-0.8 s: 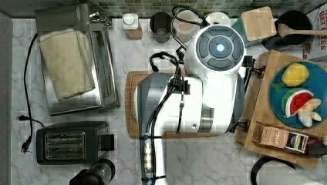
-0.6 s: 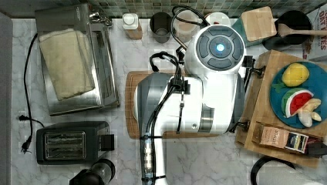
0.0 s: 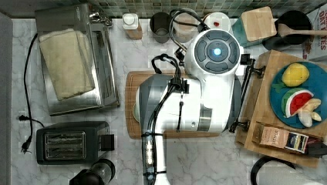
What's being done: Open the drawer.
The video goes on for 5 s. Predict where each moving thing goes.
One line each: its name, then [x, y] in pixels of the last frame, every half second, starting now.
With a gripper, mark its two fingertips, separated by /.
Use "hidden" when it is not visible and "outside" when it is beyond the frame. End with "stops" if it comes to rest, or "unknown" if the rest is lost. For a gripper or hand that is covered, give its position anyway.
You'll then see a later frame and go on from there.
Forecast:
gripper: [206, 80]/[185, 61] [216, 77]/[190, 69] [238, 69]/[212, 60] [264, 83]/[239, 71] [268, 95]/[246, 83] [264, 98]/[241, 88] [264, 88]/[241, 79] [260, 84]/[238, 76] [252, 86]/[230, 77] [249, 90]/[228, 82] [254, 91]/[234, 84]

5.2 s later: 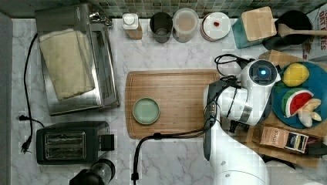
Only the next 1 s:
gripper: [253, 93]/[232, 86] [247, 93]/[227, 85] [245, 95]/[226, 86]

